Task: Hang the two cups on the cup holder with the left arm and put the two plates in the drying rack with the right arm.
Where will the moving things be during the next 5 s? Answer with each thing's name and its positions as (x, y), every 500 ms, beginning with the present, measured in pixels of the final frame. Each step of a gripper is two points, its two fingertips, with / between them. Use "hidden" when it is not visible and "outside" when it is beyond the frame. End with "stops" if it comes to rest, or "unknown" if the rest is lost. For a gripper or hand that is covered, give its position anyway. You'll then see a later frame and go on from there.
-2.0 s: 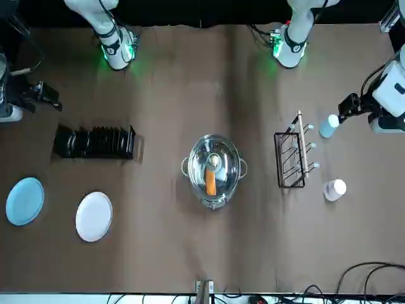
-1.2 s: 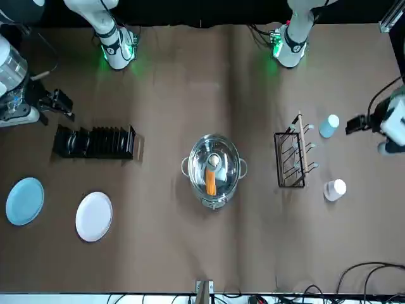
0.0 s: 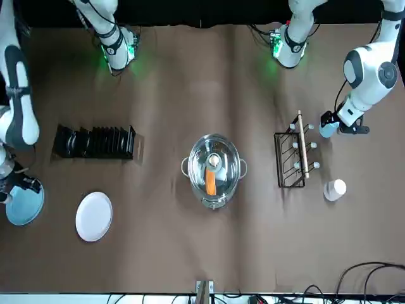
light blue plate: (25, 201) (25, 201) (25, 201) (25, 201) (31, 201) (36, 191) (39, 163) (49, 136) (53, 130) (62, 131) (67, 134)
light blue cup: (329, 126) (329, 126) (329, 126) (329, 126) (330, 129) (333, 132) (335, 133) (329, 136) (324, 142) (320, 146) (317, 149)
left gripper: (39, 192)/(40, 185) (33, 191)/(35, 184) (28, 190)/(29, 184) (23, 188)/(25, 184) (22, 190)/(23, 188) (17, 186)/(19, 183) (19, 164)/(20, 159) (37, 138)/(37, 133) (48, 131)/(47, 126) (59, 132)/(58, 127) (64, 135)/(63, 130)
right gripper: (322, 127)/(323, 117) (323, 126)/(324, 117) (324, 125)/(325, 117) (325, 125)/(326, 117) (325, 128)/(327, 119) (328, 132)/(329, 123) (329, 133)/(330, 125) (324, 136)/(324, 128) (318, 142)/(318, 135) (314, 147)/(314, 140) (311, 150)/(311, 143)

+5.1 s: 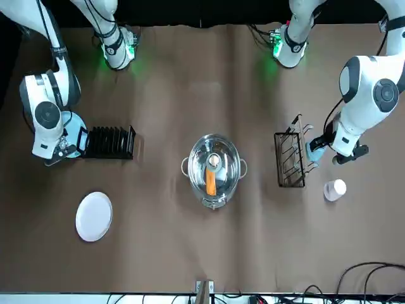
white plate: (94, 217) (94, 217) (94, 217) (94, 217) (94, 217) (94, 217) (96, 213) (88, 191) (70, 160) (58, 146) (67, 140)
white cup: (335, 190) (335, 190) (335, 190) (335, 190) (336, 190) (335, 191) (336, 190) (332, 181) (326, 166) (323, 167) (322, 169)
left gripper: (66, 136)/(65, 130) (67, 138)/(66, 132) (64, 148)/(64, 139) (73, 170)/(73, 161) (87, 193)/(88, 186) (91, 203)/(94, 198) (87, 203)/(90, 199) (75, 187)/(77, 183) (57, 159)/(57, 155) (53, 150)/(51, 145) (62, 144)/(61, 139)
right gripper: (311, 151)/(310, 144) (309, 153)/(308, 145) (324, 162)/(323, 154) (333, 180)/(331, 171) (331, 187)/(330, 178) (330, 190)/(329, 182) (331, 192)/(330, 184) (329, 185)/(327, 178) (325, 172)/(323, 166) (323, 174)/(320, 168) (319, 176)/(317, 170)

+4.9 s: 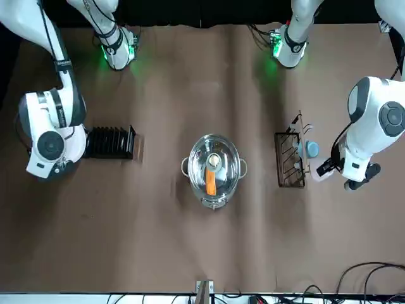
white plate: (66, 141) (74, 137) hidden hidden hidden hidden (80, 137) stops
left gripper: (61, 144)/(59, 139) (70, 141)/(69, 136) (76, 141)/(74, 136) (81, 142)/(79, 136) (82, 146)/(80, 136) (85, 149)/(83, 139) (86, 151)/(85, 139) (83, 138)/(82, 125) (83, 124)/(82, 111) (83, 113)/(82, 101) (82, 103)/(82, 90)
right gripper: (320, 176)/(317, 170) (318, 178)/(316, 172) (317, 181)/(315, 174) (320, 182)/(317, 174) (325, 176)/(322, 167) (323, 166)/(321, 156) (328, 142)/(326, 130) (328, 123)/(326, 110) stops

